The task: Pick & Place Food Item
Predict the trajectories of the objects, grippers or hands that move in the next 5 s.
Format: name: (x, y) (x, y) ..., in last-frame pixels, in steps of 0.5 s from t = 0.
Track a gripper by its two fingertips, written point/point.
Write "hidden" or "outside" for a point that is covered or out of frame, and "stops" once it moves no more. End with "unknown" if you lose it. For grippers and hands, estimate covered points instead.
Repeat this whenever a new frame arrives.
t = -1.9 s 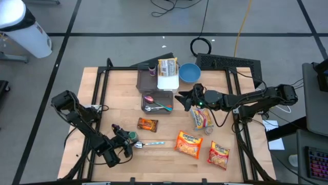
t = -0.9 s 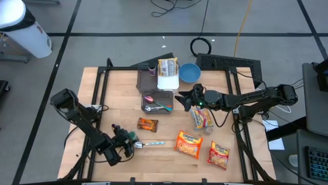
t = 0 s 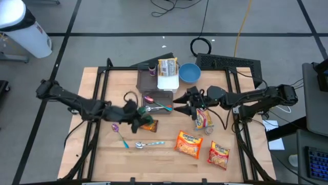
green-capped spice bottle: (145, 116) (168, 118) (174, 113) (175, 108) stops
robot's left gripper: (149, 116)/(151, 121) (171, 116)/(173, 122) (174, 112)/(177, 118) (175, 107)/(178, 113) (176, 106)/(178, 112) (176, 106)/(179, 113) (176, 106)/(179, 114) (176, 106)/(179, 113) (176, 105)/(178, 112) (172, 103)/(174, 110) (174, 96)/(176, 103)
robot's right gripper: (174, 108)/(173, 102) (175, 108)/(173, 102) (179, 112)/(174, 106) stops

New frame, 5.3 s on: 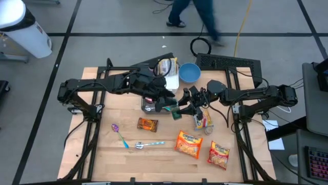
green-capped spice bottle: (175, 109) (175, 108) (174, 106) (175, 105) (175, 105) (174, 104) (173, 103) (158, 87) (147, 75) (141, 69) (141, 66)
robot's left gripper: (174, 96)/(176, 103) (175, 97)/(177, 104) (173, 96)/(175, 103) (176, 96)/(178, 103) (176, 96)/(178, 102) (176, 97)/(177, 102) (175, 96)/(177, 102) (160, 81)/(163, 87) (141, 60)/(146, 65) (138, 60)/(143, 63) (136, 58)/(142, 60)
robot's right gripper: (176, 112)/(174, 107) (176, 110)/(174, 104) (176, 109)/(174, 103) (176, 109)/(174, 104) (176, 109)/(174, 103) (176, 108)/(174, 103) (176, 107)/(173, 99) (178, 100)/(175, 94) (177, 89)/(177, 83) (178, 79)/(182, 73) (180, 74)/(185, 69)

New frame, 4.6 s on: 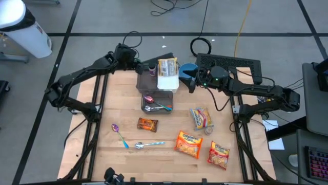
robot's left gripper: (137, 60)/(143, 63) (136, 58)/(142, 59) (140, 62)/(146, 63) (141, 64)/(147, 65) (142, 64)/(148, 65) (139, 62)/(145, 63) (142, 64)/(148, 65) (140, 63)/(149, 64) (141, 62)/(150, 64) (143, 53)/(152, 56) (155, 45)/(158, 47)
robot's right gripper: (179, 77)/(182, 72) (181, 72)/(186, 67) (184, 68)/(188, 63) stops

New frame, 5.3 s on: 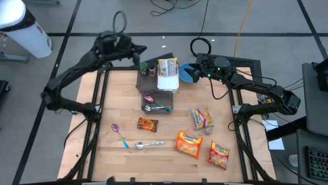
robot's left gripper: (146, 48)/(147, 48) (130, 64)/(131, 65) stops
robot's right gripper: (184, 69)/(188, 65) (181, 74)/(183, 71) (183, 78)/(183, 78) (182, 85)/(182, 84) (182, 88)/(182, 88) (182, 90)/(182, 90) (182, 90)/(182, 90) (182, 90)/(182, 90) (182, 88)/(182, 88) (177, 95)/(177, 91) (173, 95)/(173, 91)

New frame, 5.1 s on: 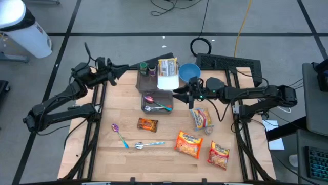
robot's left gripper: (129, 65)/(129, 66) (131, 74)/(130, 76) (138, 82)/(133, 86) (156, 101)/(153, 104) (169, 121)/(168, 125) (169, 141)/(172, 142) (174, 143)/(178, 143) (173, 137)/(177, 138) stops
robot's right gripper: (172, 95)/(173, 91) (172, 92)/(173, 89) (172, 93)/(172, 89) (182, 106)/(182, 100) (207, 126)/(206, 120) (206, 138)/(204, 133) (203, 138)/(201, 133) (202, 137)/(200, 132) (202, 136)/(200, 130) (200, 133)/(199, 128) (199, 130)/(197, 125)

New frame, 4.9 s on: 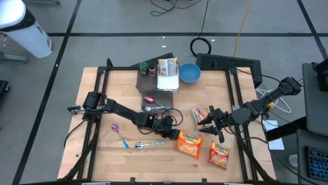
orange ramen packet: (188, 144) (188, 144) (188, 145) (187, 146) (177, 139) (164, 130) (154, 123) stops
robot's left gripper: (175, 137)/(178, 138) (174, 140)/(178, 141) (176, 140)/(178, 141) (178, 142)/(178, 142) (174, 139)/(174, 139) (160, 128)/(160, 128) (153, 120)/(153, 120) (152, 119)/(152, 119) (152, 118)/(152, 118) (156, 118)/(156, 118) (157, 118)/(157, 118)
robot's right gripper: (199, 130)/(198, 125) (199, 130)/(197, 125) (199, 130)/(197, 124) (199, 130)/(197, 124) (199, 130)/(197, 124) (195, 123)/(193, 118) (183, 121)/(178, 114) (170, 116)/(166, 108) (166, 118)/(162, 110) (166, 117)/(163, 111) (164, 114)/(164, 114)

